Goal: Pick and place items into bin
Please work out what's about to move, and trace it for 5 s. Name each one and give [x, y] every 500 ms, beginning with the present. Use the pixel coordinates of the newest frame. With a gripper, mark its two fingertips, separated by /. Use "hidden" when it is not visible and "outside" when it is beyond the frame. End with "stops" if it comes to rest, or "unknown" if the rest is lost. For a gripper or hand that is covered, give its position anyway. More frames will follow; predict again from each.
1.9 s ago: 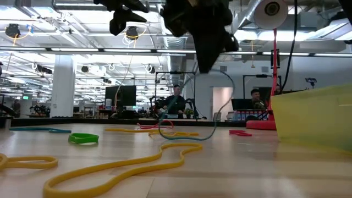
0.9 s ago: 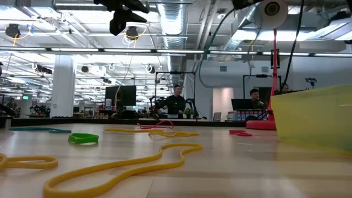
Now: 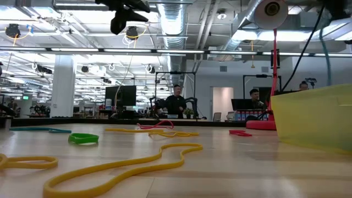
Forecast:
blue rubber band: [327, 58] [337, 78] hidden hidden hidden hidden hidden hidden hidden hidden hidden
robot's left gripper: [148, 20]/[150, 13] [149, 18]/[151, 11] [149, 18]/[151, 11] [149, 19]/[151, 12] [133, 36]/[135, 30] [79, 54]/[79, 48] [75, 59]/[71, 53] [63, 90]/[55, 87] [64, 103]/[56, 102] [60, 110]/[58, 110] [60, 122]/[58, 124]
robot's right gripper: [340, 15]/[340, 15] [337, 58]/[337, 58] [318, 86]/[319, 86] [301, 95]/[309, 97] [260, 67]/[268, 72] [229, 68]/[235, 73] [206, 67]/[211, 72] [205, 67]/[210, 72] stops

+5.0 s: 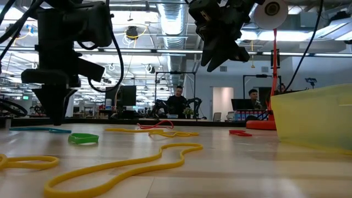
blue rubber band: [41, 130] [40, 129] [56, 124] [83, 95] [113, 60] [137, 30] [141, 23] [147, 36] [184, 78] [250, 92] [295, 80]
robot's left gripper: [60, 122]/[58, 124] [55, 135]/[53, 137] [71, 117]/[71, 117] [119, 58]/[119, 58] [142, 10]/[142, 10] [146, 4]/[146, 4] [148, 0]/[148, 0] [147, 3]/[148, 0] [148, 17]/[151, 11] [149, 22]/[152, 17] [149, 24]/[152, 19]
robot's right gripper: [203, 66]/[208, 71] [203, 66]/[208, 71] [203, 66]/[208, 71] [166, 28]/[169, 36] [152, 6]/[154, 15] [150, 4]/[152, 12] [150, 7]/[151, 10] [154, 17]/[154, 18] [186, 57]/[186, 57] [258, 51]/[258, 51] [324, 18]/[324, 18]

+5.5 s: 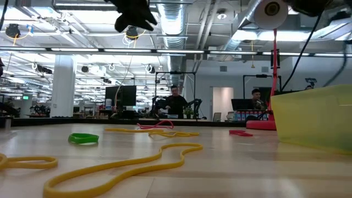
small red rubber band: [240, 133] [240, 133] [240, 133] [240, 133] [240, 133] [240, 133] [240, 133] [240, 133] [239, 133] [233, 125] [265, 98]
robot's right gripper: outside [345, 99]/[346, 99] [324, 104]/[334, 103] [319, 82]/[334, 83] [256, 45]/[266, 50] [227, 68]/[234, 71] [233, 112]/[241, 112] [225, 131]/[233, 130] [227, 136]/[232, 135] [225, 132]/[225, 132] [240, 72]/[240, 72]

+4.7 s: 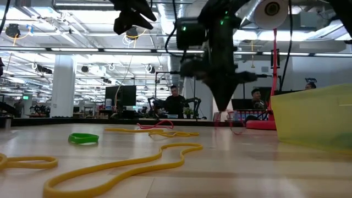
small red rubber band: [229, 120] [288, 83] [335, 53] hidden hidden hidden hidden hidden hidden hidden hidden
red rubber band: hidden hidden hidden hidden hidden hidden hidden hidden [347, 150] [345, 153] [340, 117]
robot's right gripper: [222, 111]/[222, 111] [276, 48]/[276, 48] outside outside outside outside [332, 40]/[342, 45] outside outside outside outside

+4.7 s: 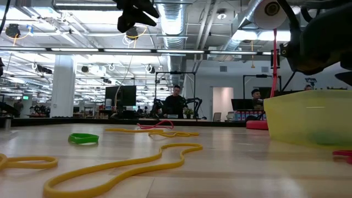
red rubber band: [344, 156] [338, 91] [331, 37] hidden hidden hidden hidden hidden hidden hidden hidden
robot's left gripper: [156, 25]/[158, 18] [156, 25]/[158, 18] [157, 24]/[159, 17] [156, 24]/[159, 17] [156, 24]/[159, 17] [156, 25]/[158, 19] [147, 41]/[150, 36] [153, 90]/[156, 86] [162, 105]/[165, 103] [164, 119]/[166, 118] [165, 119]/[167, 118]
robot's right gripper: outside outside [333, 27]/[333, 27] outside outside [342, 125]/outside [339, 86]/outside [303, 60]/[318, 57] [290, 63]/[304, 61] [272, 65]/[284, 65] [223, 58]/[233, 62]

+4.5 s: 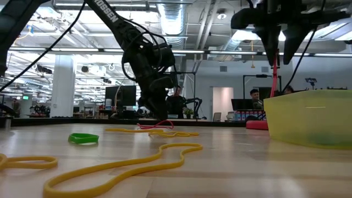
red rubber band: [156, 125] [156, 125] [156, 125] [156, 125] [162, 117] [164, 81] [151, 19] [140, 9] [140, 14] [160, 38] [179, 62]
robot's left gripper: [164, 119]/[166, 118] [165, 119]/[167, 118] [167, 118]/[169, 118] [161, 126]/[163, 126] [169, 120]/[169, 120] [177, 43]/[177, 43] outside outside outside outside [146, 6]/outside
robot's right gripper: [272, 65]/[284, 65] [223, 58]/[233, 62] [218, 56]/[227, 61] [217, 56]/[227, 60] [216, 55]/[225, 60] [185, 36]/[193, 43] [158, 2]/[163, 9] outside outside outside [166, 36]/[166, 36]

